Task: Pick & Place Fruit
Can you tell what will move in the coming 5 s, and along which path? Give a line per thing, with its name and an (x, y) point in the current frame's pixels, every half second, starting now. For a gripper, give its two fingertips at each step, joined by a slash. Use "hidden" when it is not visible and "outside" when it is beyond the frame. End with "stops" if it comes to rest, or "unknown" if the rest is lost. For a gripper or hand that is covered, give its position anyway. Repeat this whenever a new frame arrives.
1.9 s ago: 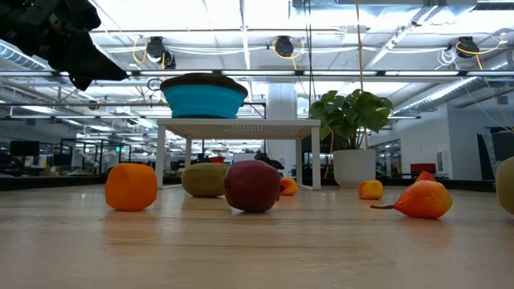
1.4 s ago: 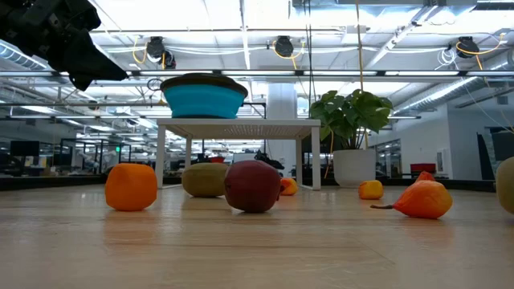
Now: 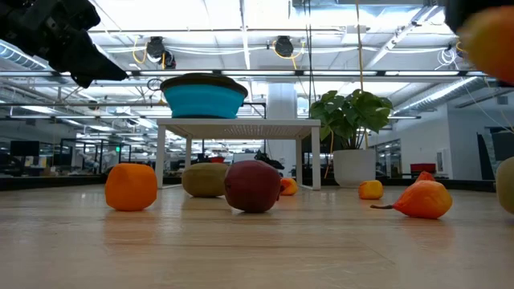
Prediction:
red-orange mango: (504, 45) (373, 15) (324, 2) (316, 10) (309, 27) (294, 34) (284, 32) (284, 23) (286, 22) (288, 17) (288, 14)
robot's left gripper: (128, 78)/(127, 77) (128, 78)/(127, 77) (129, 75)/(129, 74) (135, 58)/(135, 56) (153, 26)/(151, 7) outside outside outside outside stops
robot's right gripper: outside (362, 0)/(366, 47) outside/(313, 13) (307, 8)/(312, 23) (302, 38)/(311, 41) (280, 51)/(292, 53) (275, 35)/(288, 40) (274, 33)/(288, 37) (275, 28)/(287, 33) (277, 27)/(291, 31) (276, 21)/(289, 27)

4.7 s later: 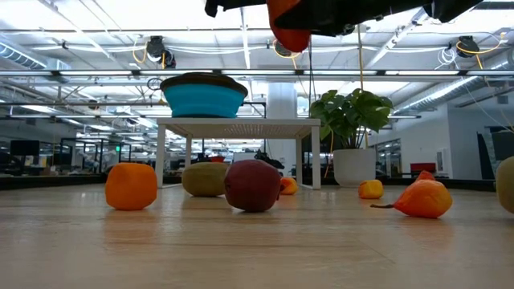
red-orange mango: (288, 14) (288, 13) (288, 12) (289, 10) (289, 12) (283, 12) (254, 13) (231, 23) (223, 40) (208, 67) (200, 77)
robot's left gripper: outside outside (274, 4)/outside (283, 12)/outside (284, 10)/outside (280, 4)/outside (250, 1)/outside (224, 24)/(235, 11) (221, 39)/(231, 24) (202, 71)/(213, 58) (194, 82)/(207, 69)
robot's right gripper: (276, 23)/(290, 28) (276, 19)/(289, 25) (276, 20)/(290, 26) (276, 17)/(290, 24) (276, 17)/(290, 27) (276, 31)/(292, 43) (288, 51)/(302, 61) (309, 54)/(316, 61) (318, 60)/(318, 60) (320, 63)/(320, 63) (320, 63)/(320, 63)

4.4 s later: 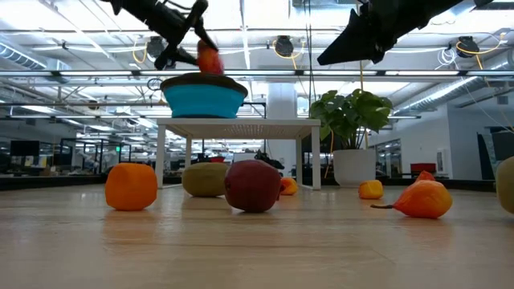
red-orange mango: (210, 64) (199, 76) (202, 78) (206, 81) (206, 77) (206, 74) (207, 80) (207, 83) (207, 84) hidden hidden
robot's left gripper: (206, 65)/(217, 51) (195, 79)/(208, 67) (201, 76)/(213, 64) (205, 80)/(217, 72) (207, 87)/(219, 81) (205, 75)/(213, 73) (211, 75)/(214, 75) (211, 88)/(212, 90) (213, 88)/(214, 89) (209, 81)/(210, 85) (200, 34)/(206, 29)

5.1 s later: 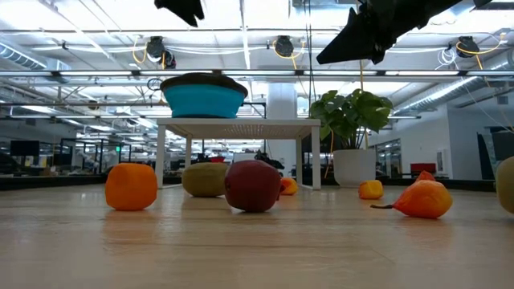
brown-green kiwi: (207, 180) (207, 180) (207, 180) (207, 180) (207, 180) (207, 180) (207, 180) (207, 180) (207, 177) (205, 165) (215, 55)
robot's left gripper: (197, 27)/(202, 20) outside outside (234, 1)/(234, 1) (226, 79)/(225, 74) (222, 117)/(212, 120) (213, 145)/(198, 156) (211, 171)/(196, 186) (210, 177)/(199, 188) (206, 162)/(197, 168) (219, 63)/(217, 53)
robot's right gripper: (319, 61)/(319, 61) (324, 68)/(324, 68) (346, 70)/(346, 70) (389, 64)/(389, 64) (404, 61)/(404, 61) stops

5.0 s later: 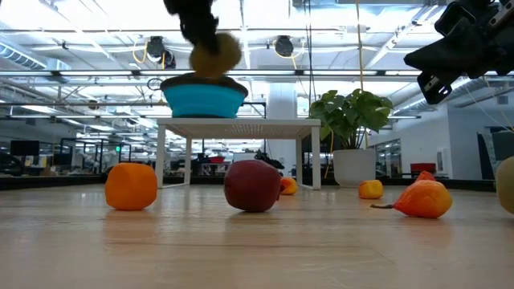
brown-green kiwi: (215, 55) hidden (220, 15) (208, 31) (194, 45) (195, 59) (194, 83) hidden hidden hidden hidden
robot's left gripper: (219, 63)/(217, 53) outside (216, 24)/(230, 11) (205, 36)/(215, 32) (196, 46)/(195, 51) (200, 58)/(196, 63) (200, 83)/(191, 88) (198, 85)/(189, 90) (197, 88)/(188, 92) (193, 72)/(182, 84) (194, 46)/(196, 53)

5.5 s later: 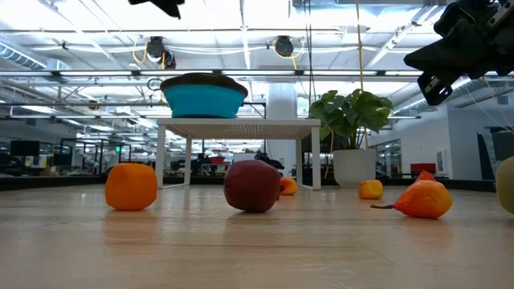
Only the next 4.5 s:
robot's left gripper: (179, 19)/(182, 7) (99, 6)/outside (21, 36)/(28, 33) outside outside outside outside outside outside outside

